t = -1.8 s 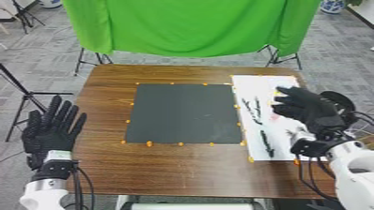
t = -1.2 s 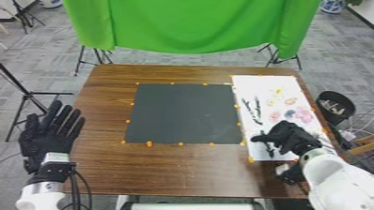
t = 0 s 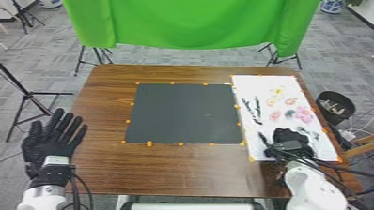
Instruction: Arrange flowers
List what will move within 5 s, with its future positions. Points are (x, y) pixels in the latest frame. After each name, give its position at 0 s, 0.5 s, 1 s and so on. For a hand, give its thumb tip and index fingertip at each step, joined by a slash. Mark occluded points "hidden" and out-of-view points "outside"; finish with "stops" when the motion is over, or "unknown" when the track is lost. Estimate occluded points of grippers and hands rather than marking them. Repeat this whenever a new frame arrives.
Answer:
short leafy green sprig: (266, 144) (271, 138) (249, 134) (219, 133) (188, 132) (157, 131) (154, 132) (151, 133) stops
left hand: (36, 122)/(60, 110) (39, 125)/(62, 113) (38, 125)/(62, 114) (45, 123)/(68, 112) (54, 120)/(76, 110) (63, 117)/(84, 109) (64, 117)/(84, 109) (66, 117)/(85, 109) (60, 118)/(79, 110) (50, 122)/(71, 112) (46, 125)/(68, 114)
right hand: (265, 152)/(273, 142) (264, 147)/(272, 138) (242, 138)/(251, 131) (212, 135)/(220, 129) (181, 136)/(188, 128) (150, 136)/(155, 128) (146, 135)/(152, 126) (142, 133)/(148, 123) (141, 127)/(152, 113) (212, 95)/(228, 77) (276, 102)/(287, 79)

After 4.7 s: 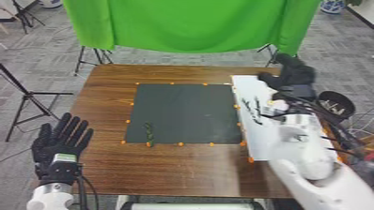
branched sprig with green buds: hidden hidden (304, 140) (304, 139) (303, 138) (300, 132) (272, 109) (211, 109) (183, 116) (175, 126) (173, 129)
left hand: (46, 124)/(68, 114) (45, 125)/(67, 115) (44, 127)/(67, 116) (46, 127)/(68, 116) (48, 128)/(70, 117) (49, 128)/(71, 118) (53, 130)/(74, 119) (63, 129)/(83, 120) (72, 125)/(91, 117) (78, 124)/(97, 116) (77, 124)/(96, 117)
right hand: (259, 76)/(277, 57) (288, 119)/(293, 94) (316, 162)/(309, 130) (315, 158)/(307, 135) (313, 154)/(306, 139) (311, 148)/(304, 138) (285, 125)/(275, 112) (224, 116)/(216, 105) (193, 121)/(186, 111) (182, 130)/(176, 122) (178, 135)/(172, 127)

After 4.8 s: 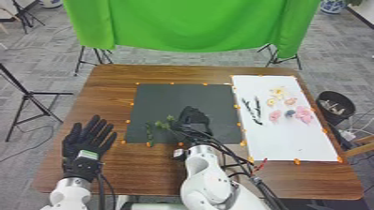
forked dark green sprig: (253, 111) (253, 111) (253, 111) (253, 111) (253, 111) (253, 111) (253, 111) (253, 111) (253, 112) (252, 114) (244, 112)
left hand: (78, 124)/(96, 116) (76, 125)/(95, 117) (73, 127)/(92, 118) (74, 127)/(93, 119) (75, 127)/(94, 119) (77, 127)/(95, 119) (74, 126)/(93, 118) (74, 120)/(93, 111) (73, 119)/(92, 110) (72, 122)/(91, 114) (72, 125)/(90, 117)
right hand: (179, 134)/(173, 127) (178, 136)/(171, 128) (150, 138)/(166, 123) (151, 151)/(164, 133) (160, 128)/(176, 114) (168, 106)/(188, 95) (220, 107)/(234, 97) (243, 112)/(251, 103) (247, 118)/(250, 108) (249, 120)/(251, 111) (238, 117)/(244, 109)

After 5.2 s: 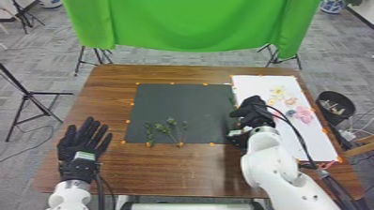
forked dark green sprig: (239, 110) (212, 126) (210, 127) stops
pale pink rose: (275, 116) (275, 116) (275, 116) (275, 116) (275, 116) hidden hidden hidden hidden (186, 106) (139, 124)
right hand: (230, 115)/(240, 107) (205, 132)/(209, 124) (206, 128)/(214, 117) (208, 124)/(219, 111) (210, 121)/(224, 104) (234, 121)/(244, 107) (259, 121)/(263, 109) (271, 124)/(272, 114) (266, 124)/(268, 115) (187, 110)/(186, 102) (137, 128)/(132, 120)

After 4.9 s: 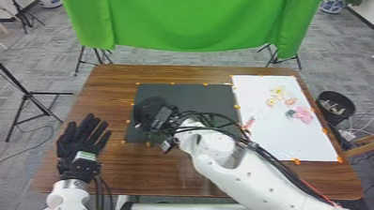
pale pink rose: (139, 124) hidden hidden (136, 132) stops
bright pink blossom cluster: (303, 114) (303, 114) (303, 114) (303, 114) (303, 114) hidden hidden hidden hidden hidden (304, 123)
left hand: (72, 123)/(91, 115) (66, 116)/(84, 107) (66, 113)/(85, 104) (65, 114)/(83, 106) (67, 116)/(85, 107) (66, 112)/(84, 103) (65, 108)/(83, 99) (64, 106)/(82, 97) (64, 109)/(82, 100) (64, 112)/(81, 103) (63, 114)/(80, 105)
right hand: (140, 127)/(136, 119) (125, 131)/(116, 123) (129, 132)/(120, 124) (132, 134)/(124, 120) (133, 128)/(129, 110) (187, 124)/(184, 109) (241, 120)/(238, 108) (284, 117)/(281, 108) (283, 119)/(280, 111) (281, 121)/(279, 113) (242, 106)/(244, 97)

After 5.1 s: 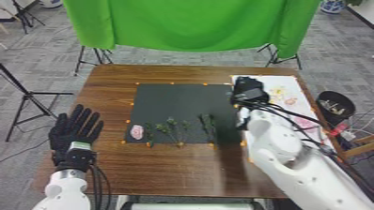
bright pink blossom cluster: (304, 123) (304, 123) (304, 123) (304, 123) (304, 123) (304, 123) (304, 123) hidden hidden (306, 123) (282, 110)
left hand: (63, 114)/(80, 106) (68, 111)/(86, 103) (69, 108)/(87, 99) (70, 105)/(88, 96) (71, 103)/(88, 94) (67, 106)/(85, 97) (64, 109)/(82, 100) (59, 108)/(77, 99) (55, 110)/(74, 100) (54, 113)/(73, 103) (54, 115)/(74, 104)
right hand: (233, 102)/(235, 93) (164, 106)/(161, 97) (157, 111)/(153, 101) (151, 115)/(145, 105) (146, 118)/(140, 107) (149, 112)/(143, 98) (151, 107)/(147, 89) (242, 102)/(248, 88) (288, 117)/(295, 105) (300, 128)/(303, 118) (277, 113)/(280, 103)

